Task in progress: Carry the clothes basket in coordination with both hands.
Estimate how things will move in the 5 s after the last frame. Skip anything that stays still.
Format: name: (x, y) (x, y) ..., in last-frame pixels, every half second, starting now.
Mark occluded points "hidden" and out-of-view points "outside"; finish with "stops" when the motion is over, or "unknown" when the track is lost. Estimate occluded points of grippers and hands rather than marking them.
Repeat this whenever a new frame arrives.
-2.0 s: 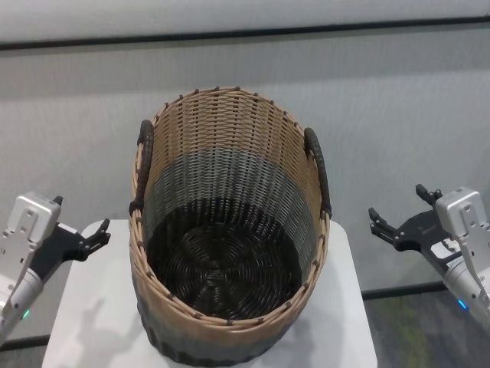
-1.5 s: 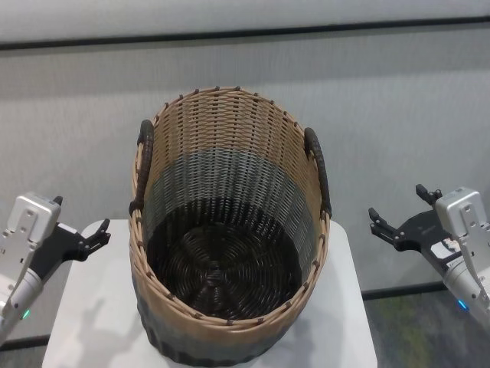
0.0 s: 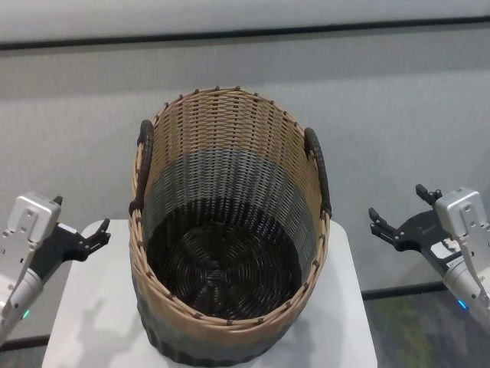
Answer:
robot's left gripper: (83, 214) (83, 214) (83, 214) (83, 214) (84, 214) (62, 198) (46, 163) (80, 163) (109, 160) (140, 178) (144, 173)

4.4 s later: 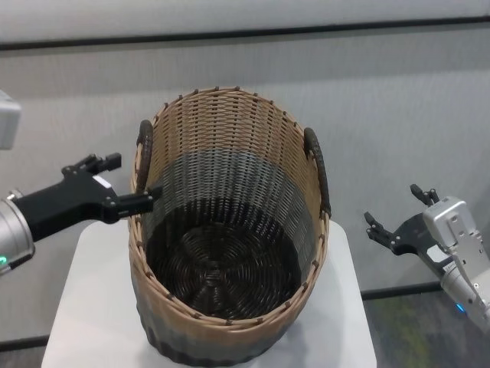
robot's left gripper: (137, 174) (146, 174) (139, 168) (138, 157) (145, 166) (144, 159) stops
robot's right gripper: (394, 208) (395, 207) (395, 208) (396, 211) (395, 213) (397, 212) (403, 206) (413, 147) (359, 154) (330, 162) (310, 164)

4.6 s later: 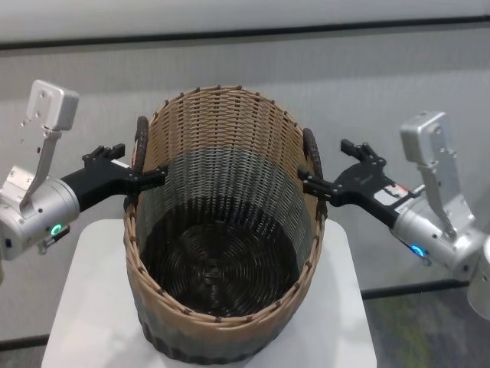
robot's right gripper: (326, 162) (309, 164) stops

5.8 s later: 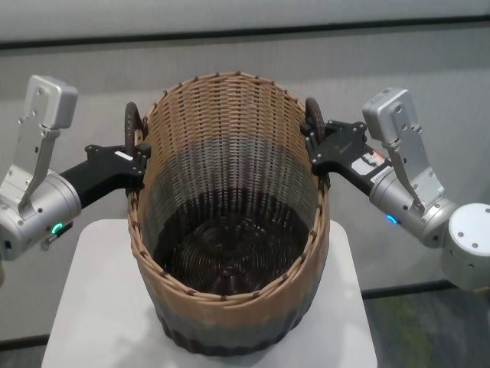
wicker clothes basket: (229, 214) (229, 200) (225, 189) (222, 189) (220, 187) (220, 183) (220, 179) (220, 182) stops
robot's left gripper: (145, 149) (147, 139) (140, 124) (142, 107) (139, 98) (144, 95) stops
robot's right gripper: (310, 130) (312, 117) (311, 106) (313, 106) (317, 105) stops

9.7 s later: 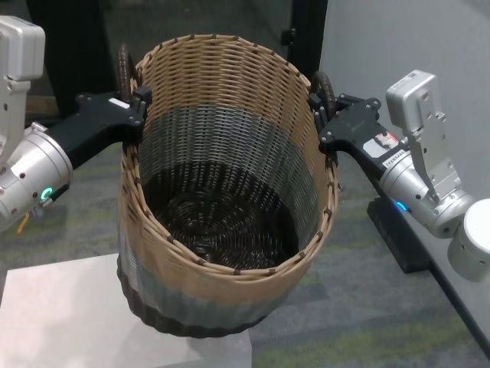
wicker clothes basket: (222, 186) (221, 186) (212, 187) (204, 189) (186, 190) (162, 217) (129, 229) (110, 233) (96, 224) (96, 216) (104, 210)
robot's left gripper: (144, 94) (144, 94) (146, 94) (112, 90) (96, 105) (70, 132) (37, 132) (10, 139) (2, 127) (12, 123) (31, 111)
robot's right gripper: (320, 103) (320, 103) (319, 103) (298, 107) (265, 112) (226, 139) (200, 162) (168, 168) (148, 162) (143, 161) (143, 158)

